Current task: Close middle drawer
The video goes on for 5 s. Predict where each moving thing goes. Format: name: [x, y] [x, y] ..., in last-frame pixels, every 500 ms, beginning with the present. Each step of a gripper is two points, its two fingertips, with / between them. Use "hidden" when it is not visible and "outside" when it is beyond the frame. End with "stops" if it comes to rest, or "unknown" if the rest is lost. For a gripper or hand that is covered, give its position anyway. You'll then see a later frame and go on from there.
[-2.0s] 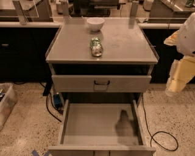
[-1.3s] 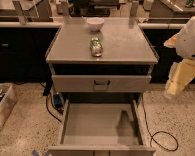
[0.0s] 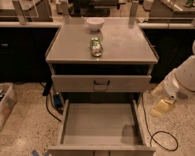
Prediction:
robot gripper: [152, 93]/[151, 114] [150, 99]/[149, 112] [147, 105]/[146, 111] [137, 119]/[137, 123] [132, 126]/[133, 130] [128, 133]/[128, 136] [123, 141]/[123, 144] [121, 145]/[121, 147] [115, 155]/[117, 155] outside outside

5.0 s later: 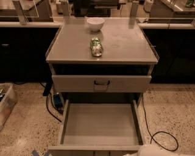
gray drawer with black handle: [101, 126] [101, 126] [101, 126] [101, 126] [101, 126] [101, 125] [101, 124] [101, 123] [101, 122] [101, 119] [101, 118]
robot gripper: outside outside outside outside outside [103, 155]/[104, 155] [101, 155]/[103, 155] [101, 153]/[102, 155] [101, 151]/[102, 153] [101, 147]/[102, 149] [102, 140]/[103, 142]

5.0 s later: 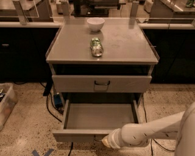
gray drawer with black handle: [101, 118] [101, 117] [101, 115] [101, 113] [101, 112] [101, 110] [101, 109] [101, 108] stops
robot gripper: [102, 140]/[103, 142] [102, 136]/[102, 138] [101, 133]/[102, 135] [101, 130]/[102, 132] [101, 127]/[102, 129] [100, 124]/[101, 126] [99, 121]/[100, 123] [100, 120]/[101, 121] [100, 115]/[101, 117] [100, 115]/[101, 117] [100, 113]/[101, 115]

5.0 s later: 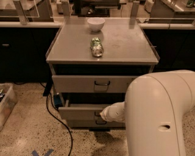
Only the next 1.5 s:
robot gripper: [100, 113]/[101, 115] [101, 111]/[102, 113] [101, 110]/[102, 112] [101, 109]/[102, 110]

